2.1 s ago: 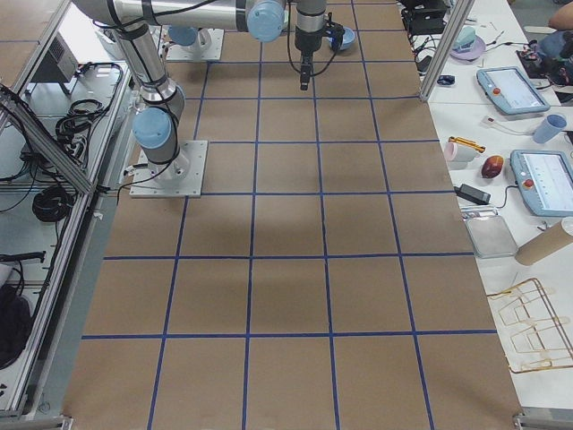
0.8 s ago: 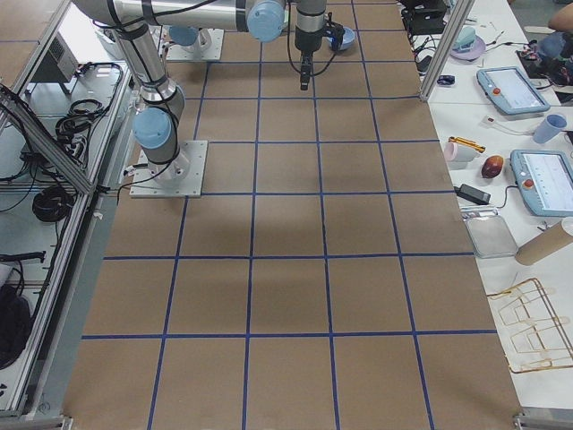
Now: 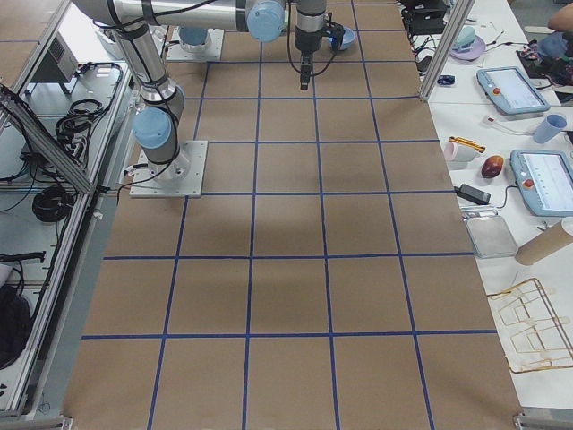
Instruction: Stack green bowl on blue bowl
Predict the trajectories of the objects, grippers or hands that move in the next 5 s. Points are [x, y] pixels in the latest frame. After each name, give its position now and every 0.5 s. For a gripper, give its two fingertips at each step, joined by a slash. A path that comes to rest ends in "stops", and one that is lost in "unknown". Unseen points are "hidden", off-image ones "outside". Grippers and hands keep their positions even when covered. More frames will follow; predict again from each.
robot's left gripper: outside outside outside outside/[261, 7] [259, 5]/[259, 12] [258, 9]/[258, 16] [259, 10]/[259, 17] [259, 13]/[259, 18] [259, 16]/[259, 17] [259, 15]/[259, 17] [259, 12]/[259, 13]

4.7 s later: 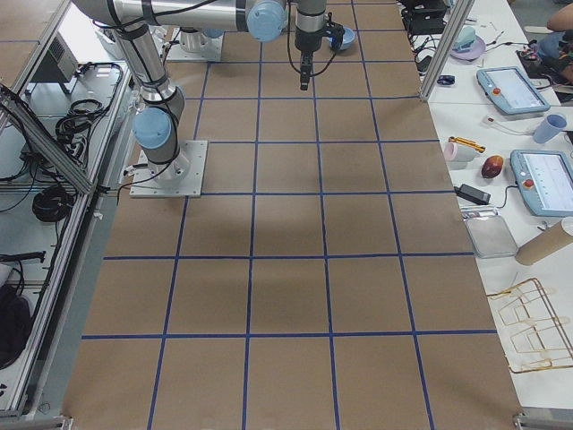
robot's left gripper: [259, 14]/[259, 16] [261, 9]/[261, 10] outside outside outside [327, 8]/[328, 8] [327, 15]/[327, 15] [324, 18]/[325, 18] stops

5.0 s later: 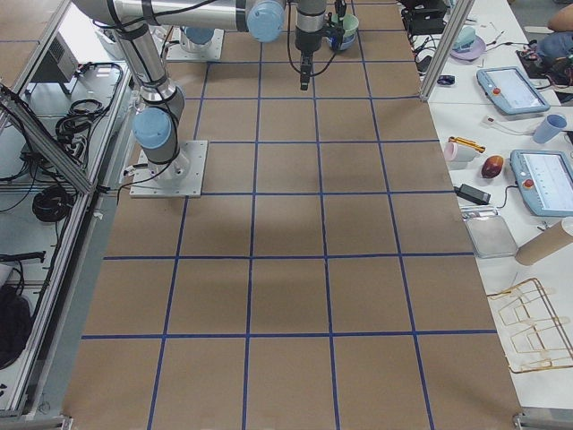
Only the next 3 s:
robot's left gripper: [323, 20]/[323, 20] [323, 19]/[325, 20] [321, 7]/[326, 10] outside outside outside outside

